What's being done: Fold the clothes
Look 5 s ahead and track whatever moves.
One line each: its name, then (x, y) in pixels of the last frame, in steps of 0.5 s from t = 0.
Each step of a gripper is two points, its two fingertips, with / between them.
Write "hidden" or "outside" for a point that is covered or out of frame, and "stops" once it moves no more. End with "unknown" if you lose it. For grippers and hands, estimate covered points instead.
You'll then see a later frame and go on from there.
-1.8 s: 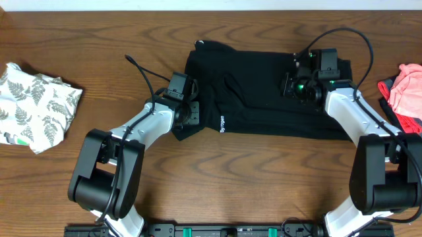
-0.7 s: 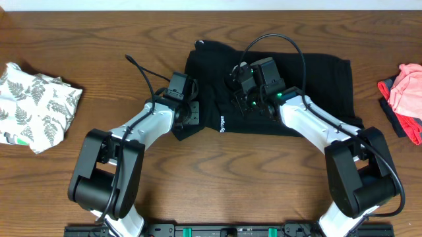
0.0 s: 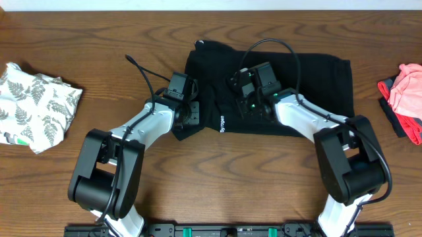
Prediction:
black t-shirt: (264, 93) (264, 93) (262, 93) (257, 93) (254, 94) stops
robot's left gripper: (191, 108)/(203, 109) (191, 108)/(203, 109) (184, 107)/(196, 107) (170, 105)/(183, 104) (161, 99)/(181, 97) (181, 94)/(198, 94) (205, 103)/(220, 105) (204, 110)/(219, 112) stops
robot's right gripper: (239, 103)/(239, 103) (276, 82)/(276, 82) (275, 88)/(278, 88) (274, 93)/(279, 93) (277, 103)/(287, 101) (289, 103)/(304, 102) (335, 120)/(357, 126) (333, 127)/(352, 134) (337, 131)/(340, 132) (343, 118)/(343, 118) (348, 94)/(348, 94)

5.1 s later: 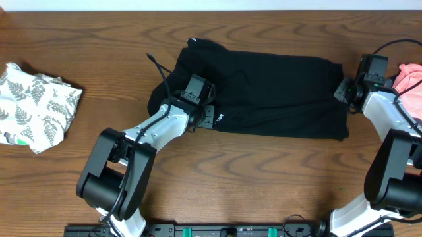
black t-shirt: (251, 93) (250, 93) (242, 92) (241, 92) (241, 92) (241, 92) (241, 92) (241, 92) (241, 92) (240, 93) (238, 94)
robot's left gripper: (204, 110)/(219, 113) (201, 109)/(216, 112) (191, 106)/(206, 107) (191, 106)/(206, 107) (191, 106)/(206, 107) (191, 106)/(206, 107) (190, 107)/(206, 107) (190, 107)/(205, 108) (190, 108)/(205, 109) (188, 110)/(204, 111) (186, 113)/(202, 113)
robot's right gripper: (346, 93)/(351, 95) (331, 96)/(340, 98) (257, 109)/(261, 107) (232, 125)/(239, 119) (228, 121)/(235, 114) (229, 123)/(233, 119) (237, 98)/(237, 98) (237, 83)/(248, 77) (252, 96)/(261, 91) (279, 120)/(289, 118) (292, 129)/(303, 129)

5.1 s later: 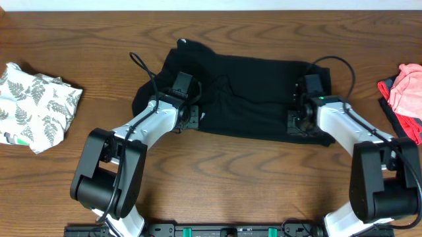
black t-shirt: (237, 95) (238, 97) (247, 101) (253, 103) (258, 105) stops
robot's left gripper: (184, 115)/(200, 115) (180, 121)/(196, 121) (175, 125)/(188, 125) (181, 117)/(194, 118) (191, 104)/(198, 104) (190, 134)/(201, 134) (187, 123)/(201, 125) (197, 124)/(210, 130) (200, 130)/(201, 130) (186, 105)/(191, 107) (190, 114)/(199, 117)
robot's right gripper: (294, 130)/(304, 131) (308, 132)/(318, 134) (315, 132)/(325, 135) (324, 133)/(335, 136) (332, 127)/(345, 132) (335, 123)/(349, 128) stops

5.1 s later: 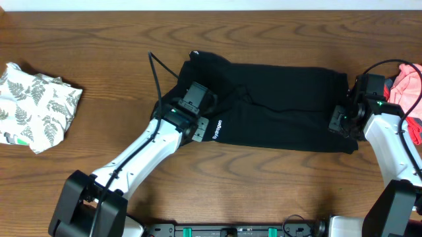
black t-shirt: (256, 106) (254, 106) (253, 105) (253, 105) (253, 106) (248, 114) stops
robot's left gripper: (193, 116)/(201, 119) (203, 122)/(210, 126) (198, 119)/(198, 119) (197, 106)/(203, 108) (192, 120)/(198, 123) (192, 142)/(198, 144) (188, 101)/(210, 107) (153, 48)/(177, 47) (173, 62)/(191, 57) (176, 61)/(193, 57) (185, 60)/(197, 58)
robot's right gripper: (335, 124)/(348, 129) (335, 124)/(348, 129) (334, 124)/(348, 129) (334, 124)/(349, 129) (333, 126)/(348, 132) (328, 132)/(344, 137) (329, 103)/(348, 108) (336, 79)/(360, 84) (320, 83)/(350, 88) stops

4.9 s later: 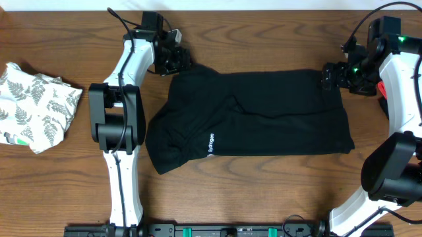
robot's left gripper: (184, 61)/(198, 58) (191, 59)/(192, 59) (190, 61)/(191, 61) (189, 53)/(189, 53) (189, 54)/(189, 54) stops
robot's right gripper: (319, 85)/(349, 90) (319, 86)/(349, 91) (322, 66)/(351, 70) (308, 76)/(330, 77) (310, 75)/(328, 76) (329, 75)/(342, 80) (321, 74)/(333, 79) stops

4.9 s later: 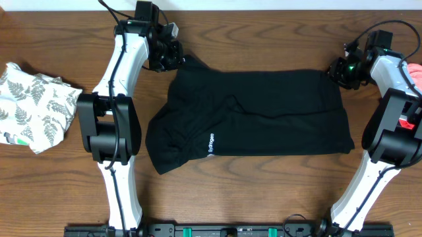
black t-shirt: (247, 115) (247, 115) (247, 115) (247, 115) (247, 116) (248, 117) (247, 121) (246, 125) (245, 129) stops
robot's left gripper: (187, 56)/(188, 56) (187, 56)/(188, 56) (187, 57)/(188, 57) (187, 57)/(188, 57) (187, 58)/(187, 58) (186, 71)/(186, 71) (179, 75)/(180, 75) (176, 82)/(177, 82) (174, 93)/(175, 93) (174, 116)/(175, 116) (173, 121)/(176, 120)
robot's right gripper: (323, 75)/(331, 80) (325, 76)/(332, 80) (322, 76)/(328, 80) (322, 78)/(324, 79) (325, 74)/(325, 74) (334, 75)/(334, 75) (333, 88)/(333, 88) (344, 99)/(344, 99) (354, 113)/(354, 113) (359, 119)/(359, 119) (361, 120)/(361, 120)

